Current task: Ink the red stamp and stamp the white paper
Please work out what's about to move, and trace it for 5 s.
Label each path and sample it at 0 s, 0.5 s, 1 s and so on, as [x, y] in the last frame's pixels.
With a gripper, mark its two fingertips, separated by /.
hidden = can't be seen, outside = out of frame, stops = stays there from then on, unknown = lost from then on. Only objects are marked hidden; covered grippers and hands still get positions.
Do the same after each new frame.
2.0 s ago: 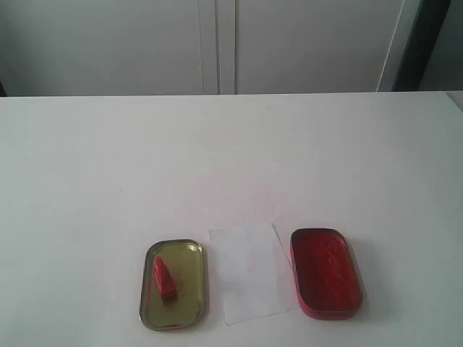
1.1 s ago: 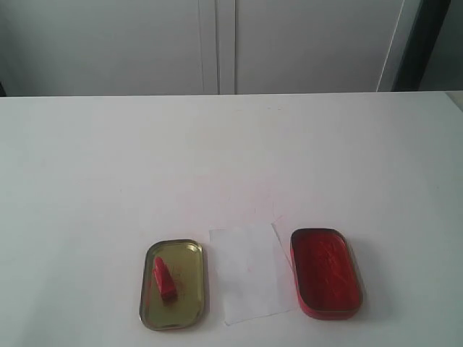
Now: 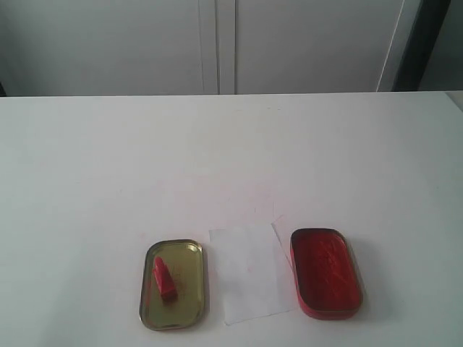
robot's left gripper: outside outside outside outside outside outside [25, 295]/[28, 296] [78, 283]/[81, 283] [116, 273]/[119, 274] [165, 266]/[168, 267] [153, 262]/[164, 261]

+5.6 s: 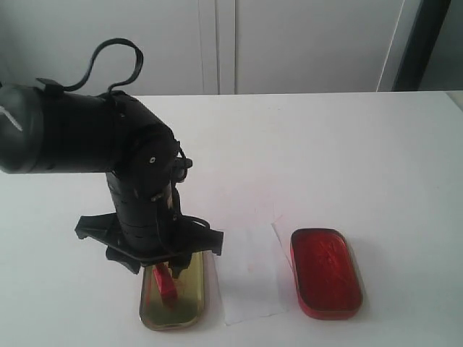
red stamp: [165, 280] [165, 280] [161, 281] [165, 278] [175, 272] [206, 248] [251, 212] [290, 226] [320, 254] [323, 270] [321, 274]
robot's left gripper: [144, 268]/[189, 267] [147, 275]/[191, 275] [160, 279]/[174, 280] [163, 277]/[176, 278] [175, 277]/[188, 282] [188, 249]/[200, 254] [246, 203]/[258, 209] [294, 225]/[306, 232] [323, 256]/[335, 265] [327, 270]/[338, 280] [331, 270]/[341, 280]

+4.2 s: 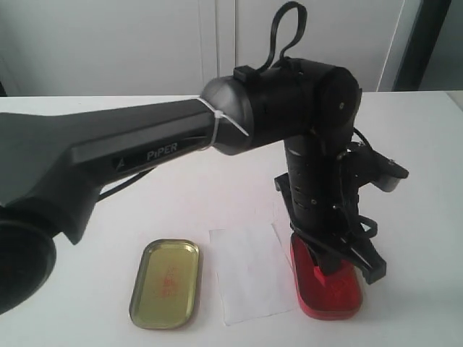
red stamp: [328, 265] [320, 273] [321, 275] [321, 275] [321, 275] [321, 275] [318, 270] [319, 264] [323, 261] stops
red ink pad tin: [326, 274] [326, 274] [326, 274] [326, 274] [326, 274] [326, 274] [322, 269] [323, 264] [326, 261] [328, 262] [326, 267]
robot's left gripper: [333, 263]/[345, 273] [326, 274]/[336, 284] [327, 277]/[337, 287] [325, 280]/[336, 290] [327, 278]/[337, 288] [326, 278]/[337, 288] [324, 277]/[335, 287] [322, 268]/[332, 279] [332, 262]/[343, 272] stops

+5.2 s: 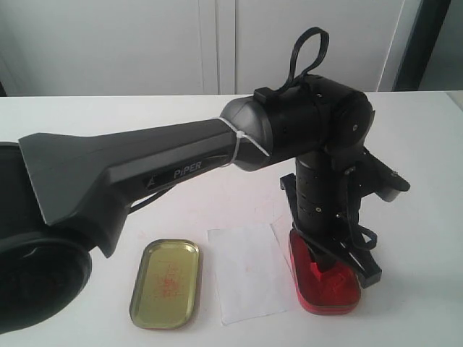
red stamp: [325, 260] [320, 242] [303, 224] [281, 214] [242, 238] [246, 259] [250, 265] [251, 267] stops
robot's left gripper: [331, 261]/[342, 271] [326, 241]/[337, 251] [304, 219]/[314, 227] [280, 208]/[290, 216] [240, 233]/[249, 242] [244, 256]/[253, 265] [256, 261]/[264, 271] [255, 269]/[263, 279] [252, 274]/[261, 284] [252, 278]/[260, 287] [250, 280]/[258, 289]

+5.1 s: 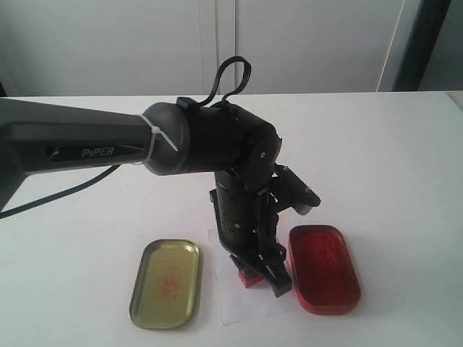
red stamp: [252, 270] [252, 270] [252, 270] [252, 270] [252, 270] [250, 270] [248, 270] [252, 262] [258, 235] [265, 224] [250, 198]
robot's left gripper: [250, 280]/[258, 289] [252, 282]/[260, 291] [251, 282]/[260, 291] [252, 276]/[261, 285] [254, 272]/[263, 281] [253, 272]/[262, 282] [251, 268]/[259, 278] [255, 258]/[264, 268] [261, 233]/[270, 243] [263, 225]/[273, 231] [258, 196]/[266, 196]

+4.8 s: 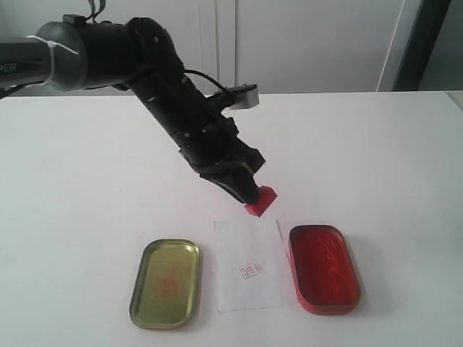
red stamp: [257, 198] [236, 198] [215, 198] [205, 203] [197, 209] [196, 215] [192, 218] [190, 219] stops
robot's left gripper: [253, 202]/[262, 203] [244, 201]/[252, 199] [211, 203]/[218, 200] [192, 205]/[200, 202] [192, 218]/[199, 214] [191, 228]/[199, 224] [183, 231]/[202, 220] [176, 235]/[197, 225] [164, 238]/[187, 229] [146, 224]/[169, 222] [155, 213]/[157, 213]

